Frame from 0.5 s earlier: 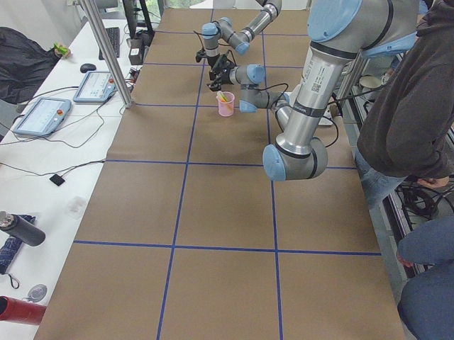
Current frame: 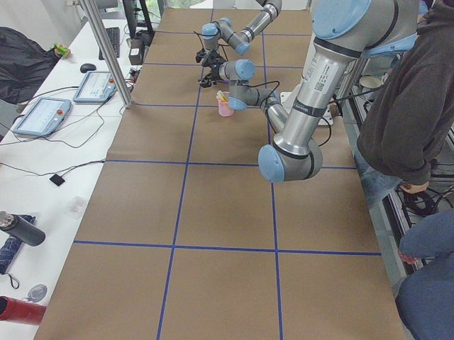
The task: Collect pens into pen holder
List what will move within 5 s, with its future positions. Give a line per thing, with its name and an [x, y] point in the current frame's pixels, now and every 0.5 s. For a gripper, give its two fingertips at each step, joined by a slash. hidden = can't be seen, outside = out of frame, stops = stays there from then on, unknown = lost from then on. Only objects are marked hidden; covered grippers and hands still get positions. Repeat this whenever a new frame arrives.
purple pen: hidden hidden hidden hidden hidden [209, 68] [213, 72] [217, 76] [221, 81] [221, 89] [223, 96]
robot's left gripper: [190, 83]/[200, 68] [182, 84]/[191, 70] [181, 85]/[190, 71] [180, 85]/[188, 73] [172, 91]/[179, 79] [161, 110]/[171, 97] [157, 121]/[168, 107] [155, 130]/[166, 116] [155, 136]/[165, 122] [155, 139]/[165, 125] [154, 143]/[164, 129]
robot's right gripper: [214, 84]/[218, 78] [215, 84]/[217, 80] [216, 84]/[218, 79] [216, 82]/[217, 81] [211, 77]/[211, 76] [199, 66]/[199, 66] [197, 61]/[197, 61] [210, 70]/[209, 70] [215, 79]/[214, 78] [214, 85]/[213, 84] [216, 88]/[215, 87]

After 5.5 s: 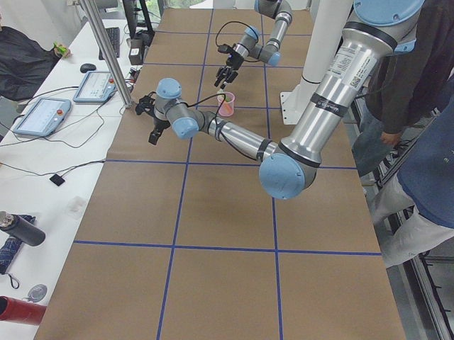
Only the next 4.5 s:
robot's left gripper: [154, 143]/[164, 129] [146, 144]/[156, 129] [141, 153]/[154, 138] [140, 169]/[156, 153] [143, 202]/[159, 181] [159, 244]/[174, 220] [173, 249]/[185, 224] [179, 247]/[188, 222] [184, 254]/[193, 228] [187, 256]/[195, 230]
robot's right gripper: [220, 88]/[214, 85] [215, 74]/[208, 70] [201, 46]/[199, 41] [204, 20]/[202, 13] [208, 6]/outside [216, 7]/[216, 0] [221, 6]/outside stops

